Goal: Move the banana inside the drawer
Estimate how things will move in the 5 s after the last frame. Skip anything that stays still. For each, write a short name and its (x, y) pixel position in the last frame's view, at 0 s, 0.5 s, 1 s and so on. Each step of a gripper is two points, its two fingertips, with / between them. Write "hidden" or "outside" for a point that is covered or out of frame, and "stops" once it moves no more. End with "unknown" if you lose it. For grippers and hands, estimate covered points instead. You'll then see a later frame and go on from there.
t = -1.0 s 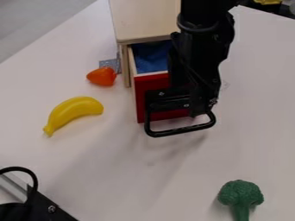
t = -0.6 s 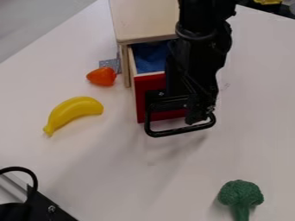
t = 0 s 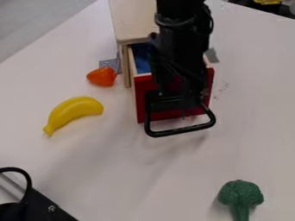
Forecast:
yellow toy banana: (72, 112) (72, 112) (72, 112) (72, 112) (72, 112) (72, 113) (72, 115) (72, 117) (74, 114) (84, 99) (123, 76)
black robot gripper: (191, 108)/(166, 89) (165, 93)/(136, 75) (133, 98)/(112, 78) (101, 104)/(89, 82) (84, 107)/(74, 86) (76, 115)/(66, 94) (75, 123)/(66, 101) (75, 125)/(67, 105) (77, 122)/(70, 103) (86, 107)/(79, 89) (124, 85)/(117, 68)

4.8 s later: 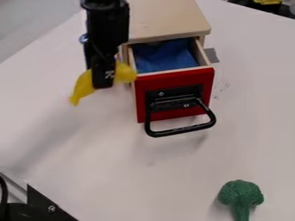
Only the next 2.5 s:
yellow toy banana: (102, 78) (155, 74) (174, 66) (178, 51) (176, 46) (175, 46)
black robot gripper: (103, 86)/(95, 70) (155, 82)/(148, 64) (173, 75)/(167, 56) (177, 60)/(171, 42) (177, 54)/(170, 37) (176, 53)/(169, 36)

